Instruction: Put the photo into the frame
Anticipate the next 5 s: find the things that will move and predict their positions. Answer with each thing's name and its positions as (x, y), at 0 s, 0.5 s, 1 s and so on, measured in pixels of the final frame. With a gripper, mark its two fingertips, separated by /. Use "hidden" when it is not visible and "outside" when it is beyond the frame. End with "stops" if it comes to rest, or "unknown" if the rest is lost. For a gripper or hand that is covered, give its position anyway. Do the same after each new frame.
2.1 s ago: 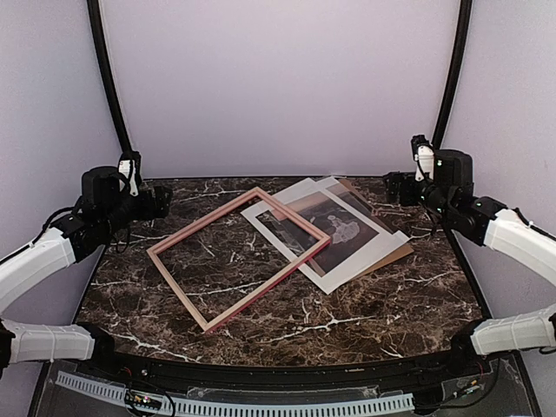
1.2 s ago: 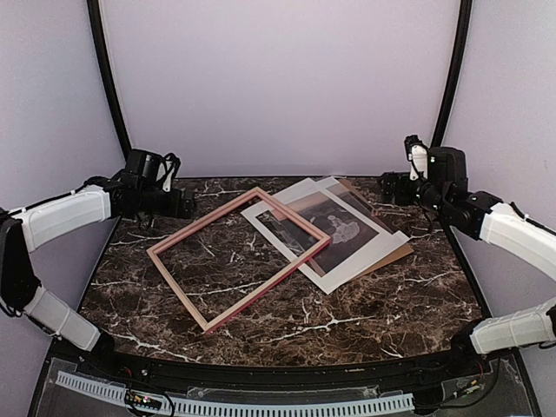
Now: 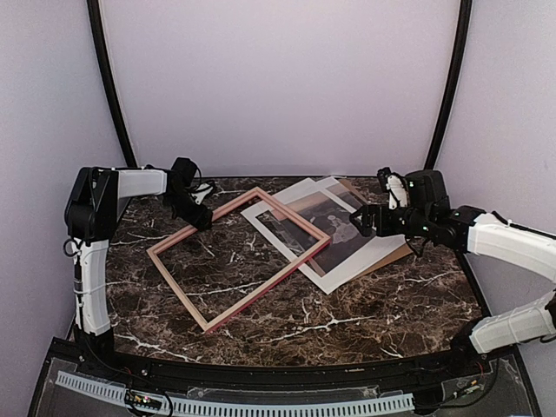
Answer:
pink wooden picture frame: (236, 247) (241, 246) (227, 260) (210, 256) (206, 255) stops
robot's left gripper: (194, 218)/(210, 227) (191, 233)/(198, 236) (169, 260)/(175, 261) (155, 258)/(161, 259) (149, 254)/(158, 255) (150, 237)/(178, 240) (241, 224)/(267, 226) (285, 245)/(308, 244) (280, 247)/(304, 244) (275, 251)/(299, 248) (278, 253)/(301, 247)
robot's right gripper: (350, 218)/(378, 216) (351, 218)/(380, 216) (352, 215)/(383, 213) (354, 211)/(383, 209) (359, 218)/(385, 216) (361, 219)/(384, 216) (367, 225)/(387, 224) (370, 230)/(387, 231) (372, 237)/(386, 240) (371, 239)/(386, 243) (369, 238)/(382, 243)

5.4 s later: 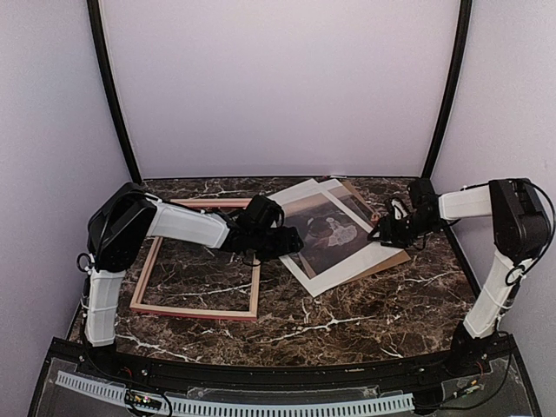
robot's left gripper: (280, 252)/(302, 246) (279, 252)/(302, 246) (278, 252)/(302, 246) (278, 252)/(301, 246) (276, 254)/(298, 247) (274, 254)/(297, 247) (271, 255)/(293, 242) (272, 256)/(291, 238) stops
robot's right gripper: (369, 238)/(382, 243) (364, 215)/(381, 220) (358, 218)/(374, 224) (358, 221)/(372, 226) (359, 230)/(372, 237) (352, 206)/(367, 213) (351, 212)/(366, 220) (352, 219)/(365, 226) (352, 230)/(363, 239) (350, 206)/(366, 215) (349, 215)/(363, 222)

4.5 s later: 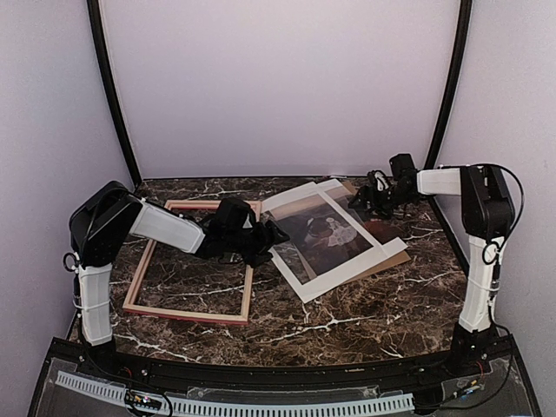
robot's left gripper: (270, 255)/(287, 238) (269, 255)/(288, 240) (267, 257)/(284, 240) (263, 259)/(282, 244) (262, 262)/(282, 248) stops
robot's right gripper: (349, 206)/(366, 215) (350, 216)/(363, 223) (345, 235)/(356, 244) (364, 239)/(381, 247) (374, 272)/(391, 280) (368, 273)/(381, 280) (368, 270)/(377, 278) (373, 261)/(381, 268) (369, 261)/(376, 268) (359, 253)/(365, 258) (354, 243)/(361, 248)

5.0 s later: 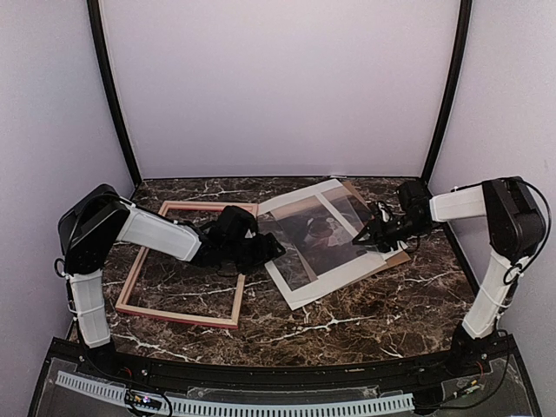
pink wooden picture frame: (189, 259) (189, 259) (189, 259) (189, 259) (189, 259) (200, 259) (231, 261) (258, 262) stops
white mat border: (305, 236) (305, 236) (305, 236) (305, 236) (305, 236) (308, 237) (317, 238) (324, 241) stops
clear plastic sheet: (318, 228) (320, 228) (327, 219) (336, 214) (337, 214) (342, 214) (344, 214) (323, 210) (283, 224) (260, 255) (264, 255)
robot's left gripper: (264, 263)/(285, 252) (264, 263)/(285, 252) (255, 248)/(278, 239) (165, 217)/(190, 209) (142, 233)/(165, 232) (145, 243)/(156, 244) (179, 259)/(188, 260) (200, 262)/(213, 263) (158, 231)/(179, 226) (139, 225)/(161, 219) (155, 233)/(178, 230)
robot's right gripper: (353, 242)/(360, 247) (350, 232)/(354, 235) (357, 209)/(357, 210) (360, 184)/(360, 184) (358, 186)/(358, 186) (359, 187)/(359, 187) (361, 186)/(362, 187) (341, 178)/(341, 179) (273, 168)/(273, 168) (294, 248)/(294, 249) (300, 247)/(300, 247)

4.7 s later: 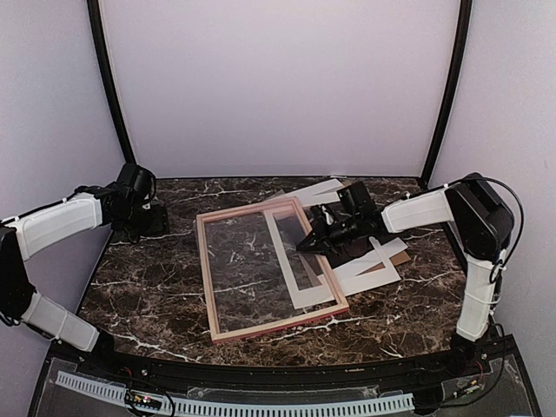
robot's left gripper: (146, 230)/(169, 226) (161, 236)/(184, 233) (165, 237)/(188, 234) (166, 236)/(189, 233) (170, 239)/(193, 236) (177, 243)/(199, 240) (186, 251)/(204, 249) (196, 257)/(208, 256) (199, 257)/(206, 257) (196, 255)/(203, 255) (196, 251)/(204, 252)
robot's right gripper: (298, 249)/(298, 250) (300, 247)/(301, 247) (301, 247)/(302, 247) (300, 247)/(301, 247) (298, 248)/(299, 248) (297, 247)/(300, 249) (293, 246)/(301, 250) (292, 247)/(301, 251) (291, 248)/(300, 253) (291, 257)/(306, 262) (295, 257)/(312, 260)

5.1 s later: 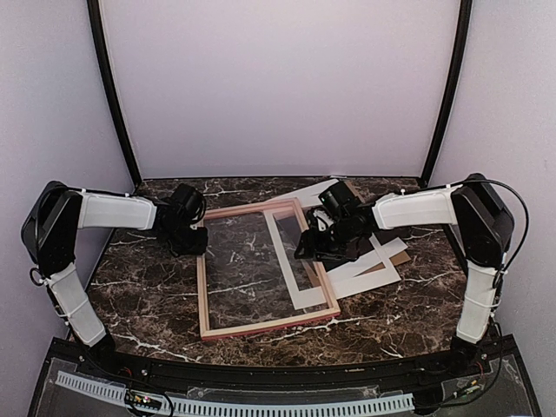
robot's left gripper: (197, 250)/(204, 250) (197, 250)/(204, 250) (197, 250)/(204, 250) (195, 250)/(205, 250) (194, 250)/(206, 250) (195, 252)/(206, 252) (191, 250)/(202, 251) (187, 247)/(203, 248) stops
robot's right gripper: (296, 257)/(313, 259) (299, 256)/(317, 257) (302, 255)/(321, 255) (307, 252)/(325, 251) (312, 250)/(325, 250) (313, 259)/(318, 258) (305, 257)/(318, 256) (299, 227)/(315, 227) (299, 233)/(312, 232) stops

